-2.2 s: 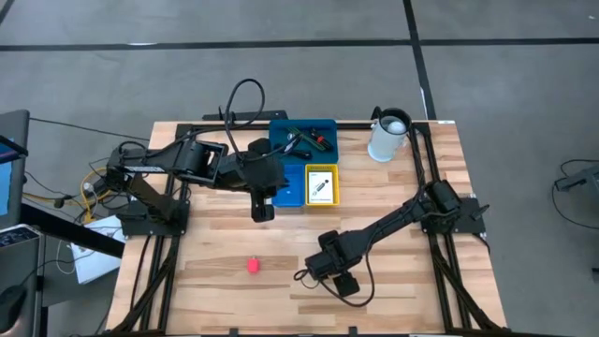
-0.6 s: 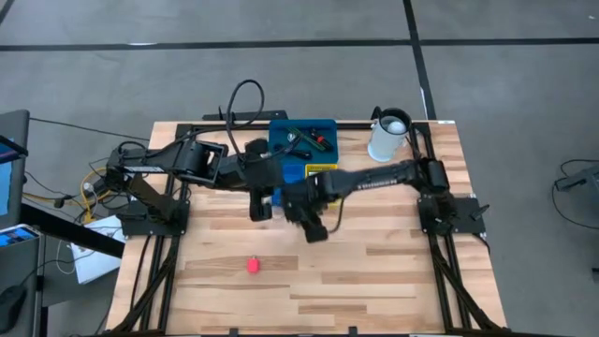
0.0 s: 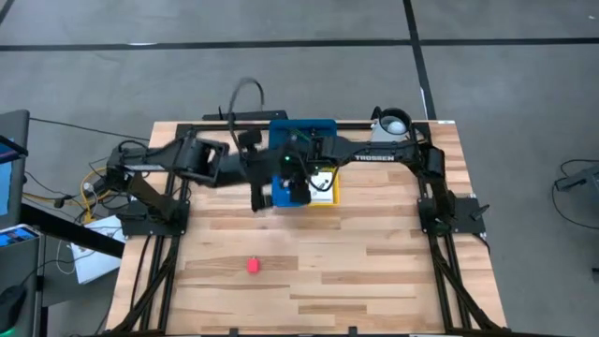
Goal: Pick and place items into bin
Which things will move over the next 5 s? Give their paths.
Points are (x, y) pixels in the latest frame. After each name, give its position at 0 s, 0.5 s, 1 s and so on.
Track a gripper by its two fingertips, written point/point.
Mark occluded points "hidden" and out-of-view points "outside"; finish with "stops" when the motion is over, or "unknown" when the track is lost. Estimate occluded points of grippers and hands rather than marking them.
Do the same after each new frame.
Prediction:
robot's left gripper: (280, 169)/(280, 171) (271, 170)/(271, 172) (261, 183)/(261, 185) (251, 221)/(250, 222) (260, 240)/(259, 241) (264, 240)/(262, 242) (264, 244)/(253, 250) (260, 259)/(248, 261) (259, 261)/(247, 262) stops
robot's right gripper: (287, 188)/(287, 177) (295, 187)/(295, 179) (340, 208)/(341, 200) (357, 222)/(355, 214) (374, 215)/(375, 205) stops

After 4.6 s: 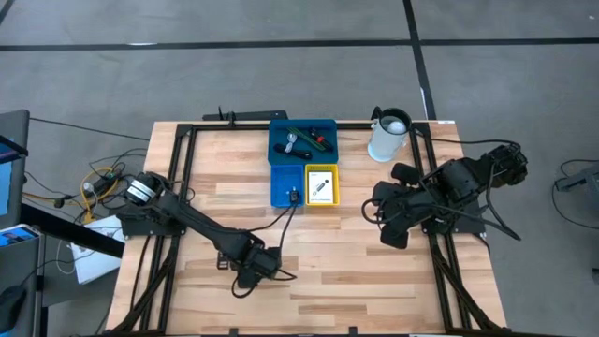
robot's left gripper: (260, 264)/(247, 264) (258, 265)/(246, 264) (258, 265)/(246, 265) (258, 266)/(249, 265) (257, 266)/(249, 265) (263, 260)/(255, 260) (268, 250)/(260, 250) (281, 226)/(274, 226) (289, 192)/(282, 194) (289, 176)/(280, 180) (289, 176)/(281, 180)

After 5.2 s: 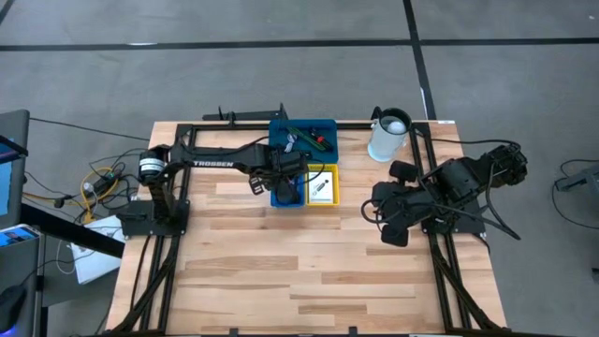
robot's left gripper: (289, 176)/(280, 180) (284, 155)/(275, 162) (265, 167)/(261, 179) (271, 192)/(268, 207) (262, 199)/(260, 214) (260, 210)/(257, 225) (266, 234)/(262, 249) (245, 227)/(240, 240) (208, 221)/(199, 235) (158, 228)/(145, 241) (226, 200)/(223, 213)
robot's right gripper: (375, 211)/(376, 202) (373, 208)/(375, 199) (365, 213)/(368, 204) (407, 232)/(399, 222) (462, 213)/(451, 205) (433, 240)/(424, 233) (417, 252)/(409, 246) (400, 250)/(394, 244) (396, 251)/(390, 244) stops

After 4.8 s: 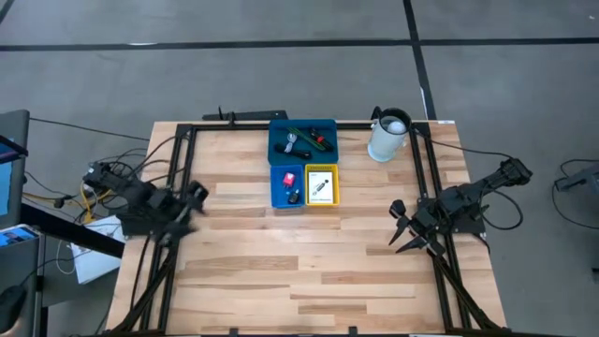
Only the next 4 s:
robot's left gripper: (205, 216)/(196, 229) (230, 204)/(229, 217) stops

